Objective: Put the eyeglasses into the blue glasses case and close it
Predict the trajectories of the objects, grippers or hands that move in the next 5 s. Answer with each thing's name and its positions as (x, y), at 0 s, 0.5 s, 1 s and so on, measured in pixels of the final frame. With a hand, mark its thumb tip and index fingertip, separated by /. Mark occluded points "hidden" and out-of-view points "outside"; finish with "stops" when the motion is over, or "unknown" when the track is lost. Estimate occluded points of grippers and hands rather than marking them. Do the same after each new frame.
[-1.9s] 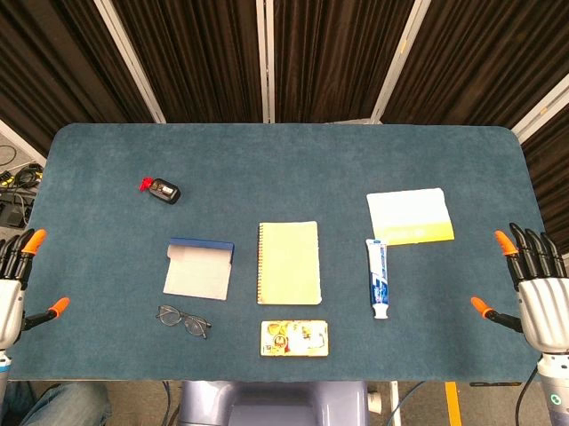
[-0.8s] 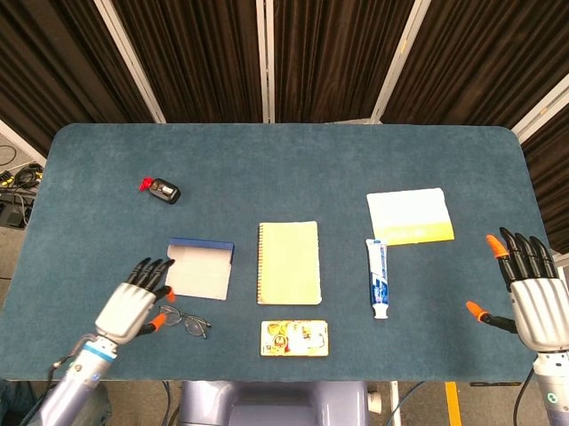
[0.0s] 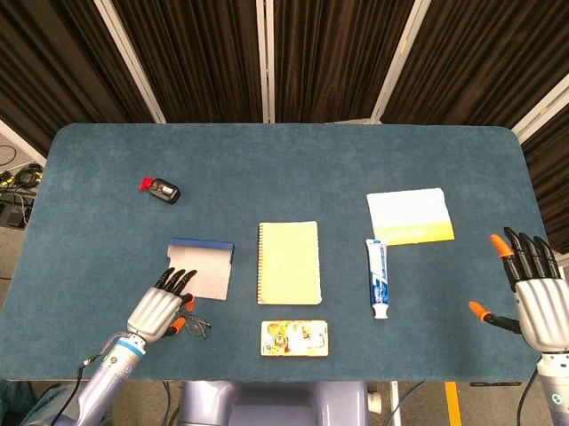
thin-framed eyeglasses: (184, 321) (185, 322) (186, 319) (191, 286) (193, 268) (198, 260) (202, 261) (202, 260) stops
left robot hand: (183, 319)/(190, 310) (184, 319)/(187, 315) (185, 317)/(187, 314) (189, 285)/(190, 282) (192, 268)/(193, 264) (194, 265)/(199, 236) (196, 267)/(207, 214) (201, 260)/(212, 207) (204, 253)/(213, 201) (199, 253)/(209, 200) (183, 280)/(197, 242)

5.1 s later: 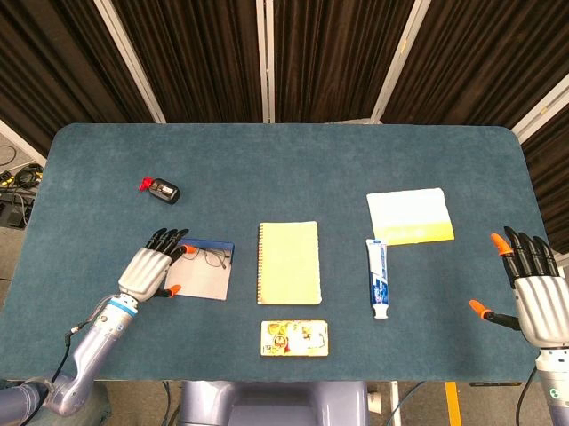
thin-framed eyeglasses: (204, 256) (204, 256) (204, 256) (204, 256) (204, 256) (204, 255) (205, 254) (208, 249) (211, 244) (206, 250) (192, 269)
blue glasses case: (199, 268) (199, 268) (199, 268) (199, 268) (199, 268) (199, 268) (200, 266) (202, 259) (206, 251) (202, 255) (188, 269)
left robot hand: (180, 286)/(195, 250) (187, 294)/(197, 276) (193, 302)/(202, 284) (192, 297)/(201, 279) (193, 297)/(201, 280) (191, 297)/(200, 280) (192, 294)/(200, 280) (188, 283)/(197, 274) (191, 271)/(199, 264) (186, 272)/(192, 266) (168, 274)/(173, 272)

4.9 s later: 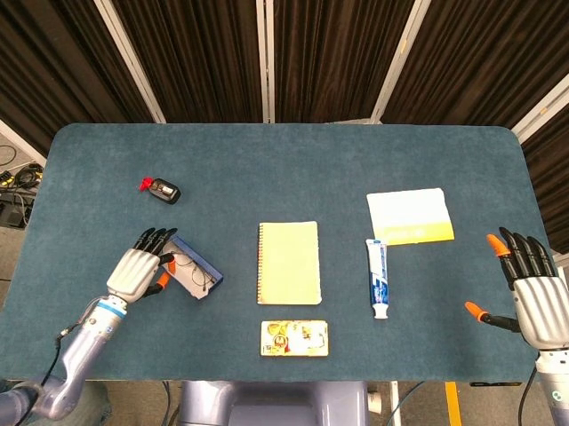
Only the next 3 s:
blue glasses case: (188, 267) (186, 275) (184, 279) stops
left robot hand: (167, 273)/(172, 272) (169, 276)/(174, 273) (172, 275)/(176, 272) (170, 277)/(184, 225) (175, 292)/(199, 245) (177, 294)/(193, 266) (175, 294)/(194, 263)

